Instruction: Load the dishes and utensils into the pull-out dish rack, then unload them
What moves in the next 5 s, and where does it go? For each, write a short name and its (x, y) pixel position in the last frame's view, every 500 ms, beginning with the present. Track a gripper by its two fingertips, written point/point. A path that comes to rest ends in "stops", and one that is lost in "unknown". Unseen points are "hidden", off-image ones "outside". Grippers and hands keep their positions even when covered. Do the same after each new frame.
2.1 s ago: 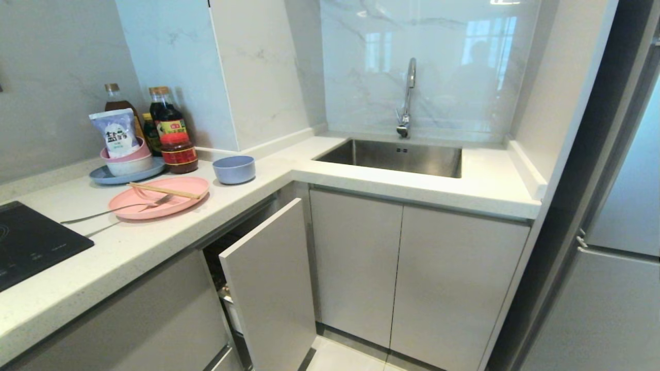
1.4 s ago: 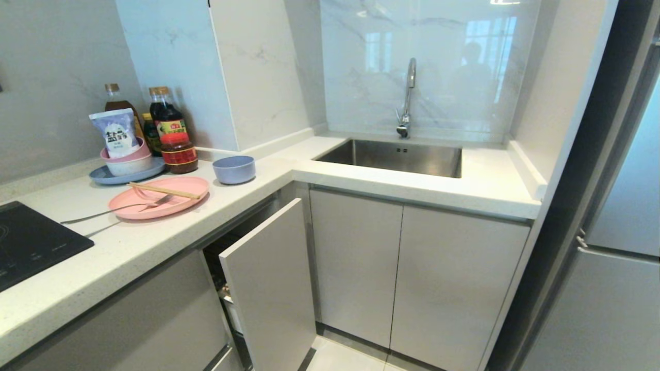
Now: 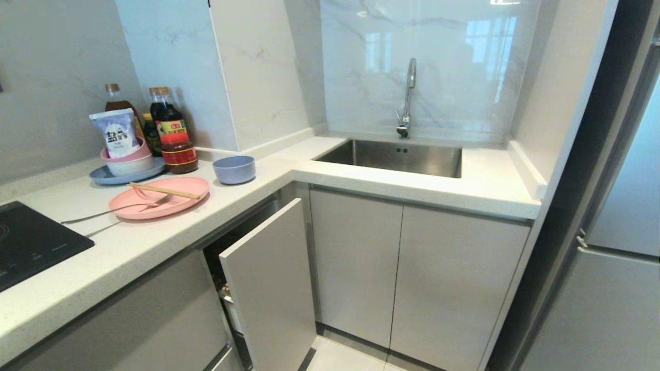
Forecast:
pull-out dish rack: (260, 291) (260, 291) (260, 291) (260, 291) (260, 291) (264, 292) (276, 295) (289, 299) (298, 302) (307, 305) (314, 307)
robot's left gripper: outside (128, 115)/(129, 115) (230, 191)/(231, 191) (242, 213)/(243, 213) (246, 228)/(247, 228) (250, 235)/(251, 235) (266, 245)/(267, 245) (288, 255)/(289, 255) (311, 266)/(311, 265) (334, 279)/(335, 279) (359, 301)/(360, 301)

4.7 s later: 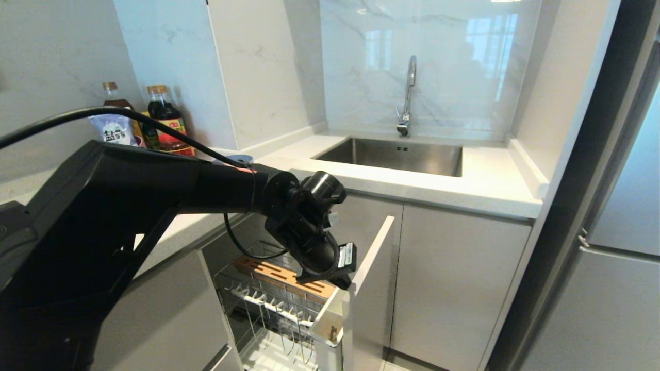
robot's left gripper: (347, 288)/(348, 288) (367, 311)/(368, 311) (371, 317)/(371, 317) (325, 249)/(326, 249) (250, 159)/(251, 158) outside outside outside outside outside outside

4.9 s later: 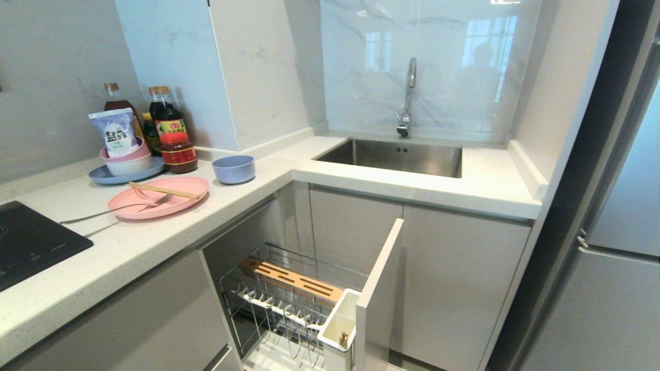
pull-out dish rack: (317, 307) (314, 303) (311, 299) (309, 291) (306, 283) (303, 275) (300, 268) (299, 263) stops
blue bowl: (234, 169) (227, 160) (221, 151) (197, 130) (173, 108) (148, 86) (106, 58) (84, 44) stops

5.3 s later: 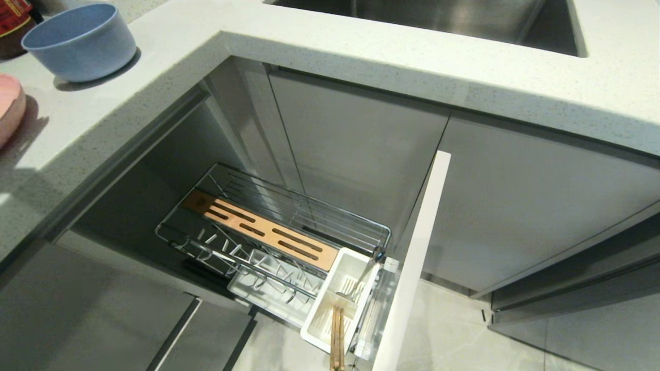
blue bowl: (82, 43) (82, 43) (82, 43) (81, 42) (79, 42) (77, 42) (61, 31) (41, 18) (21, 4) (55, 54) (107, 86)
robot's left gripper: outside (15, 3)/(24, 0) (41, 22)/(91, 15) (81, 42)/(144, 46) (93, 51)/(159, 56) (104, 54)/(152, 58) (125, 55)/(128, 55) (121, 40)/(123, 39) outside (82, 0)/outside (142, 39)/(143, 35)

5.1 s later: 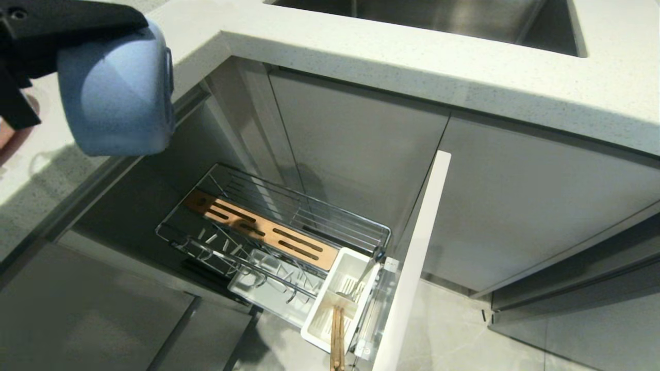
blue bowl: (115, 88) (224, 119) (274, 207) (298, 195) (310, 191) (320, 197) (324, 202) (323, 207) (322, 212) (320, 216) (319, 219)
robot's left gripper: (151, 35)/(152, 31) (241, 68)/(243, 65) (288, 170)/(289, 168) (304, 161)/(305, 159) (314, 161)/(315, 159) (324, 176)/(324, 174) (333, 183)/(334, 182) (333, 189)/(334, 188) (333, 191)/(333, 189) (325, 190)/(335, 169) (327, 199)/(345, 169)

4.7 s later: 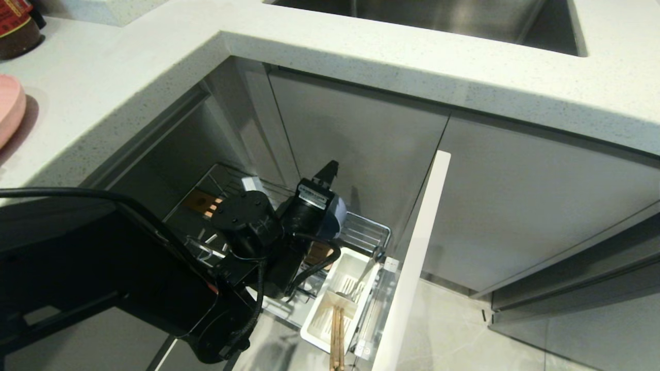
robot's left gripper: (325, 194)/(338, 166) (325, 203)/(350, 172) (311, 228)/(345, 198) (304, 223)/(333, 203) (312, 231)/(312, 230) (301, 219)/(302, 218) (266, 151)/(267, 150) (107, 22)/(109, 22) outside stops

